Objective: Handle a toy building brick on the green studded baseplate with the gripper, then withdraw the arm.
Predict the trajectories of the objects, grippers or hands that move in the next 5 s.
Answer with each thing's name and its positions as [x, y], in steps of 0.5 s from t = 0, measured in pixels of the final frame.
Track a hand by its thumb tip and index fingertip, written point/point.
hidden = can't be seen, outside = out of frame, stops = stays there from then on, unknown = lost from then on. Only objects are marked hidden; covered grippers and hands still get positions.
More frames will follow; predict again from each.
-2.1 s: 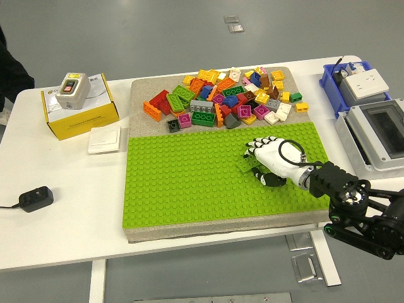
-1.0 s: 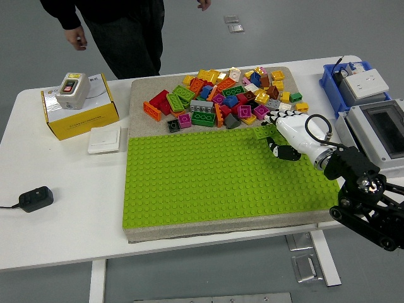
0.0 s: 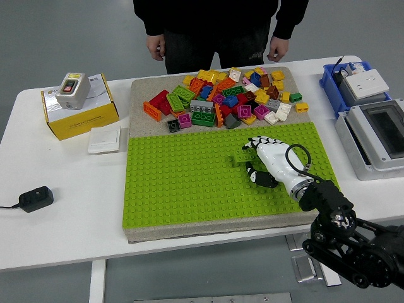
lime green toy brick: [244, 157] [239, 163] [237, 167] [234, 170] [231, 166] [230, 167] stops
white and black robot hand: [247, 163]/[243, 148] [242, 169]/[237, 155] [238, 174]/[234, 160] [235, 176]/[230, 162] [233, 172]/[228, 159] [232, 173]/[227, 160] [230, 174]/[226, 160] [231, 170]/[227, 154] [235, 169]/[231, 152] [238, 176]/[233, 161] [241, 173]/[235, 167]
human hand on the left: [162, 54]/[162, 60] [169, 59]/[168, 64] [169, 69]/[166, 74] [169, 68]/[170, 73] [168, 64]/[169, 69] stops

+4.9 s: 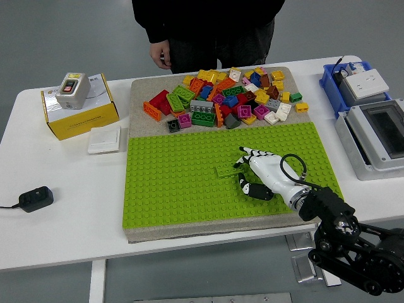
white and black robot hand: [241, 174]/[235, 167] [242, 173]/[235, 168] [241, 174]/[234, 170] [239, 174]/[233, 171] [238, 175]/[231, 171] [237, 170]/[231, 168] [231, 173]/[225, 170] [231, 175]/[225, 172] [231, 174]/[225, 172] [243, 136]/[233, 132] [292, 104]/[281, 97]
human hand on the left: [168, 64]/[169, 69] [168, 64]/[169, 69] [168, 64]/[169, 69] [169, 55]/[170, 60] [154, 36]/[156, 41] [140, 102]/[157, 121] [134, 123]/[158, 143] [132, 127]/[158, 143] [129, 131]/[158, 143] [132, 128]/[160, 133] [13, 68]/[22, 63]

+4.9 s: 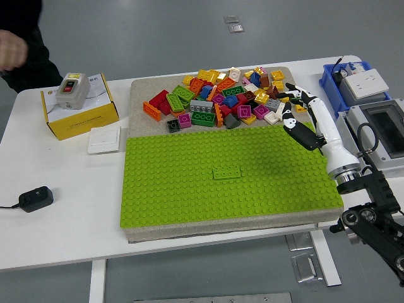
white and black robot hand: [288, 103]/[276, 96] [319, 114]/[307, 107] [327, 115]/[305, 118] [329, 116]/[306, 123] [318, 115]/[297, 123] [284, 124]/[271, 132] [270, 137]/[262, 140] [270, 147]/[266, 147] [270, 144]/[265, 142] [261, 145]/[258, 141] [240, 148]/[239, 144]

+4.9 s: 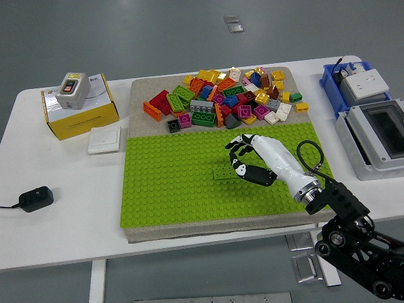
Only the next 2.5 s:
white and black robot hand: [232, 156]/[231, 152] [263, 124]/[261, 121] [292, 119]/[290, 113] [317, 114]/[314, 107] [311, 116]/[308, 109] [311, 116]/[307, 110]

